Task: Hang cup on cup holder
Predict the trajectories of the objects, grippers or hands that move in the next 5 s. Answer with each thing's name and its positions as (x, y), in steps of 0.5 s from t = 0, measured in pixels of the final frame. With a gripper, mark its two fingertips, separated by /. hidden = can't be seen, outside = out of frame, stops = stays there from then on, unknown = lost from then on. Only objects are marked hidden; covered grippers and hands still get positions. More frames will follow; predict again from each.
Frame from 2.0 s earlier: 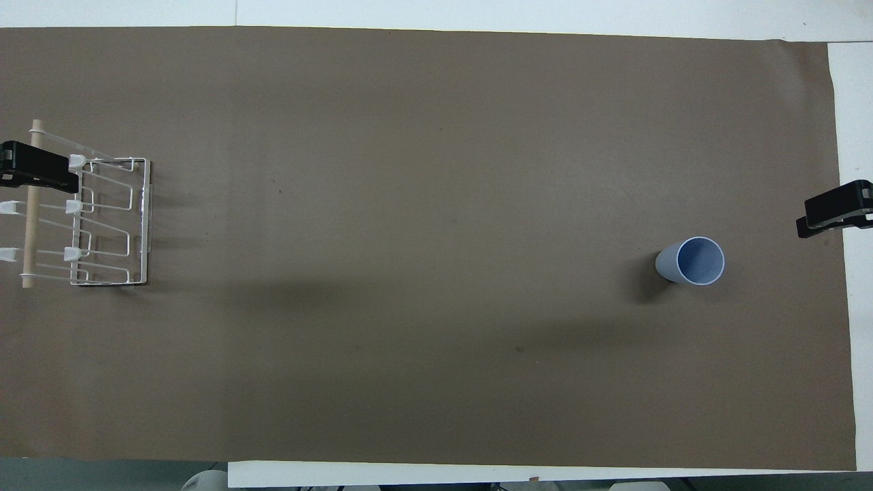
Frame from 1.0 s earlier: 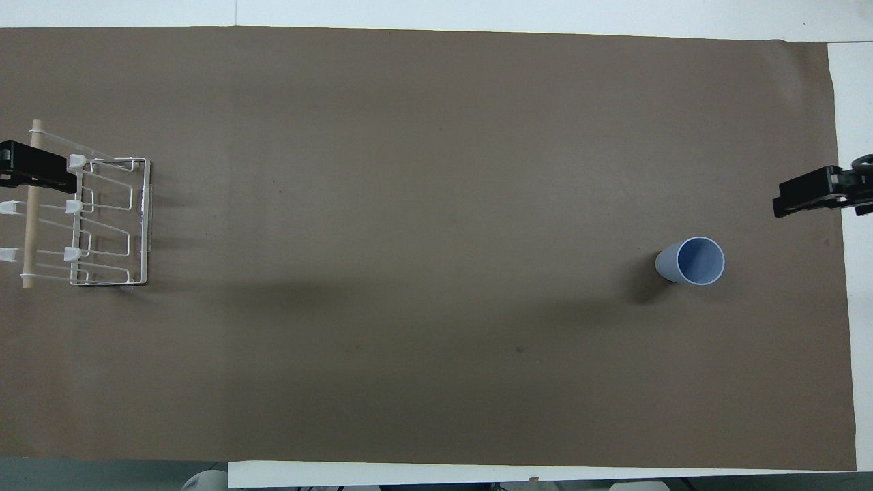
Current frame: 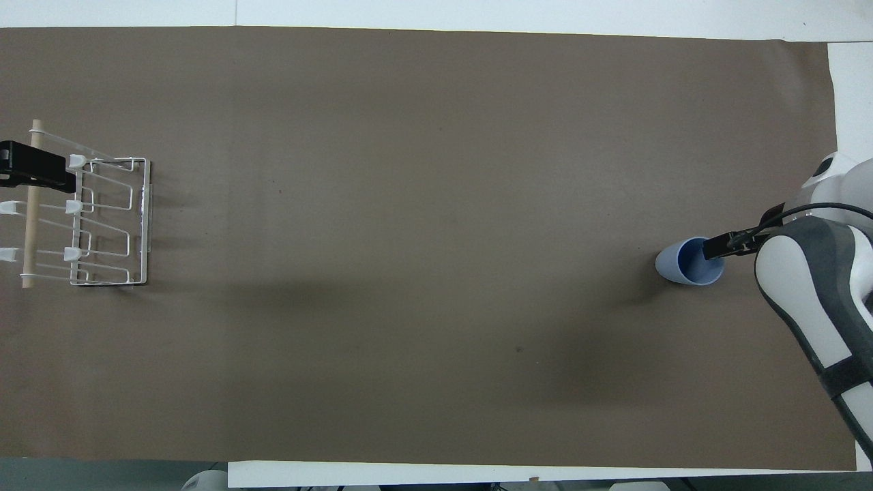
blue plastic cup: (690, 261) (690, 261) (690, 261) (677, 258) (612, 236) (485, 216) (360, 226) stops
robot's left gripper: (66, 183)/outside (64, 183)/outside (63, 183)/outside (55, 182)/outside (61, 189)/outside (98, 190)/(33, 218) (196, 174)/(154, 228) (260, 188)/(239, 258) (310, 199)/(296, 271) (318, 178)/(320, 251) (347, 198)/(348, 267)
robot's right gripper: (758, 244)/(706, 251) (745, 250)/(699, 257) (719, 258)/(704, 261) (699, 256)/(697, 256) (629, 240)/(627, 240) (511, 232)/(509, 231) (377, 251)/(375, 248) stops

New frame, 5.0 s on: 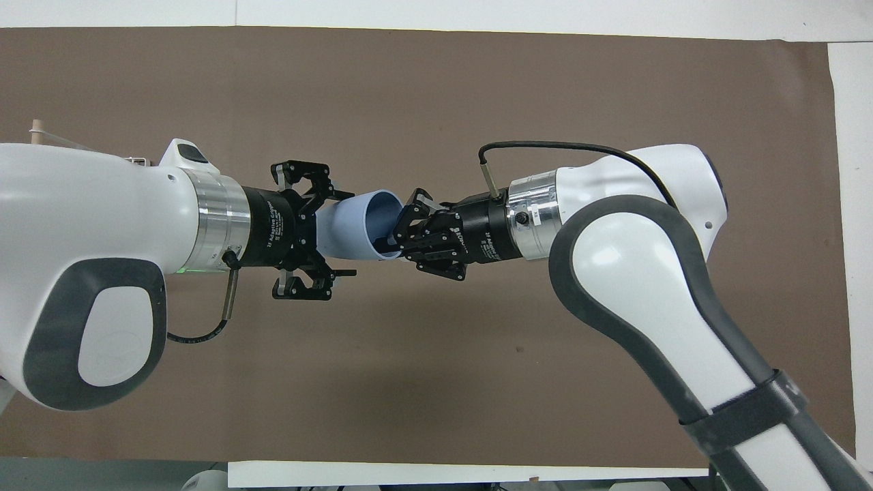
blue plastic cup: (357, 225) (360, 228) (356, 228) (296, 224) (153, 201) (74, 183) hidden hidden hidden hidden hidden
robot's left gripper: (347, 198)/(348, 268) (347, 201)/(349, 257) (346, 202)/(349, 257) (288, 201)/(291, 254) (142, 179)/(145, 232) outside (5, 104)/outside (19, 104)/(1, 150) (42, 116)/(23, 159) (61, 120)/(40, 162) (72, 119)/(47, 171)
robot's right gripper: (380, 251)/(378, 249) (380, 252)/(378, 250) (391, 263)/(370, 236) (434, 253)/(397, 209) (552, 218)/(504, 188) (734, 209)/(665, 190) (826, 226)/(744, 216) (854, 227)/(771, 216) (866, 231)/(784, 220) stops

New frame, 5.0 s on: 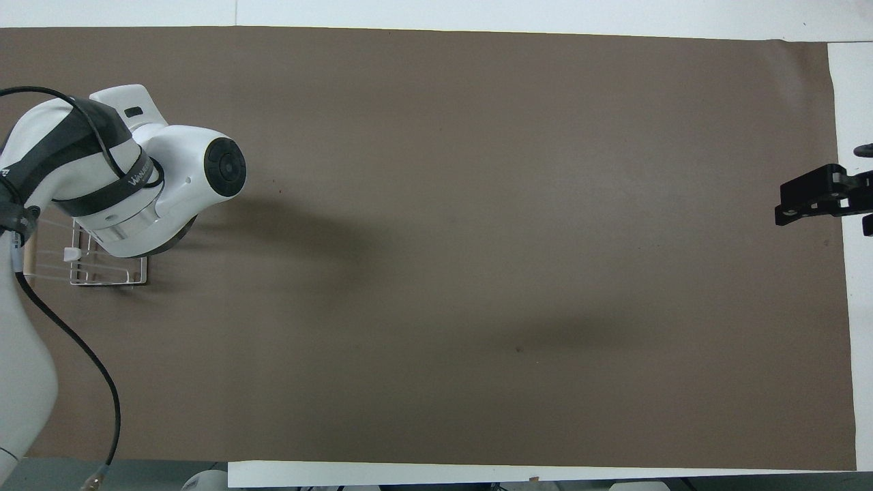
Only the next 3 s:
robot's left gripper: (72, 119)/(47, 171) (55, 93)/(24, 148) (59, 105)/(15, 159) (88, 152)/(19, 193) (81, 164)/(0, 180) (5, 173)/outside (18, 187)/outside
robot's right gripper: (864, 226)/(782, 216) (866, 226)/(783, 216) outside/(794, 218) stops

